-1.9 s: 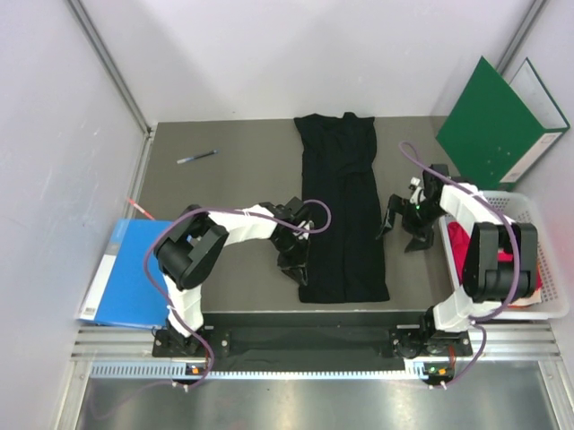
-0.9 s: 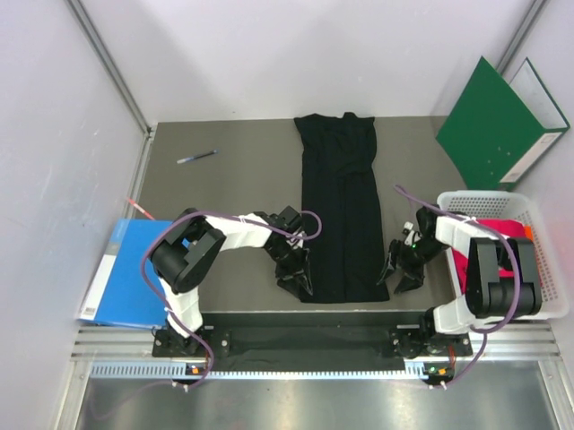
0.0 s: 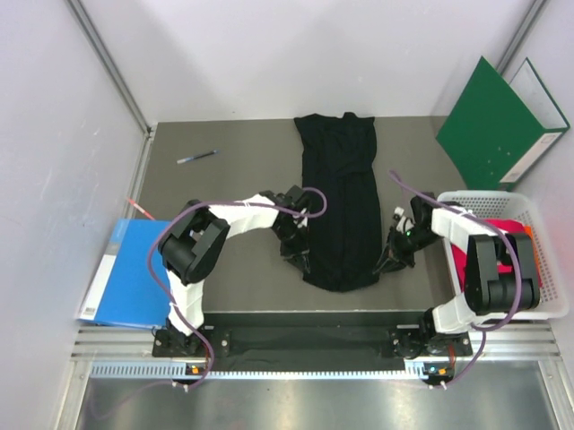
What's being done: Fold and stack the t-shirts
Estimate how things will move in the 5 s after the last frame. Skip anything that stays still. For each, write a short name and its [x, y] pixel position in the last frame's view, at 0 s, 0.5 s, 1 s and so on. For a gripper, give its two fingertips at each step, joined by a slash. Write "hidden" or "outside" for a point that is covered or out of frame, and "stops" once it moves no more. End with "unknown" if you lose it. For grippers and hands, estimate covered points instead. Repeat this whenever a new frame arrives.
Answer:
black t-shirt: [340, 200] [339, 179] [339, 174] [339, 170] [339, 170] [339, 170] [339, 170] [339, 170] [339, 173] [338, 184] [341, 193]
robot's left gripper: [308, 271]/[308, 271] [310, 229]/[310, 229] [314, 202]/[314, 202] [307, 186]/[317, 179] [286, 210]/[307, 198] [300, 227]/[321, 218] [302, 224]/[319, 216] [305, 222]/[318, 216] [310, 220]/[311, 220] [301, 230]/[301, 230] [305, 220]/[305, 220]
robot's right gripper: [375, 273]/[375, 273] [367, 225]/[368, 225] [363, 196]/[363, 196] [358, 169]/[366, 176] [364, 171]/[383, 185] [372, 211]/[382, 217] [374, 220]/[383, 226] [377, 220]/[387, 225] [372, 220]/[372, 221] [376, 232]/[377, 233] [382, 236]/[383, 236]

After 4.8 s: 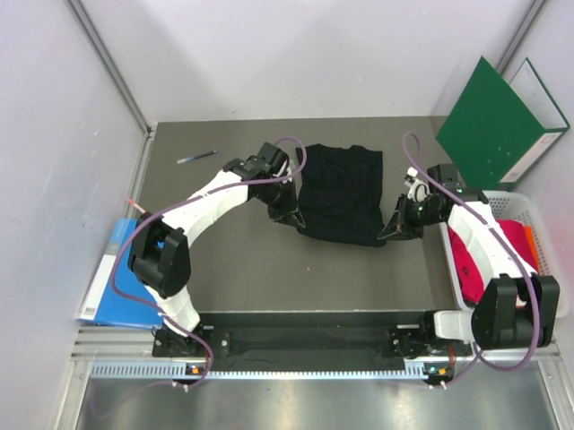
robot's left gripper: [303, 225]/[303, 225] [305, 214]/[305, 214] [312, 183]/[312, 183] [319, 159]/[320, 159] [304, 163]/[317, 144] [296, 173]/[313, 159] [321, 198]/[340, 186] [315, 207]/[335, 195] [315, 195]/[336, 185] [326, 155]/[326, 155] [327, 177]/[327, 177]
robot's right gripper: [381, 237]/[382, 238] [385, 225]/[386, 225] [380, 197]/[381, 197] [379, 175]/[379, 176] [384, 160]/[400, 172] [388, 170]/[388, 171] [348, 182]/[348, 182] [334, 158]/[334, 159] [336, 159]/[337, 159] [358, 141]/[358, 142] [359, 182]/[360, 182]

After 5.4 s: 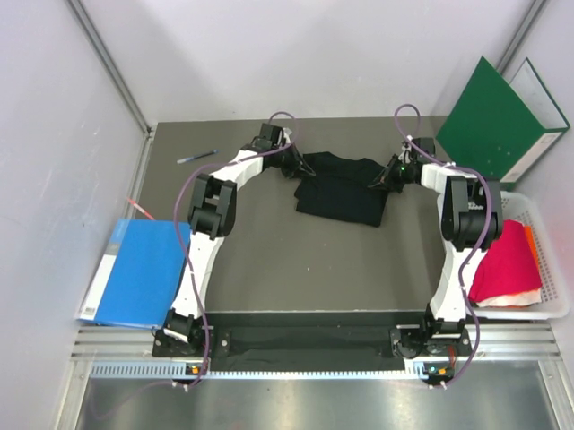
black t-shirt: [343, 188] [343, 188] [343, 188] [342, 188] [339, 186] [359, 172] [383, 165] [395, 163] [395, 163] [401, 163] [415, 162]
robot's left gripper: [313, 174]/[313, 174] [280, 181]/[303, 173] [285, 190]/[309, 184] [301, 193]/[324, 187] [299, 196]/[322, 189] [289, 204]/[314, 198] [284, 217]/[308, 210] [282, 221]/[307, 215] [282, 224]/[307, 218] stops
robot's right gripper: [371, 186]/[371, 186] [382, 169]/[386, 171] [383, 184]/[392, 188] [370, 202]/[386, 209] [363, 200]/[364, 201] [379, 180]/[380, 181] [418, 167]/[434, 173] [381, 145]/[382, 145] [349, 162]/[349, 162] [362, 168]/[362, 168] [384, 168]/[385, 168]

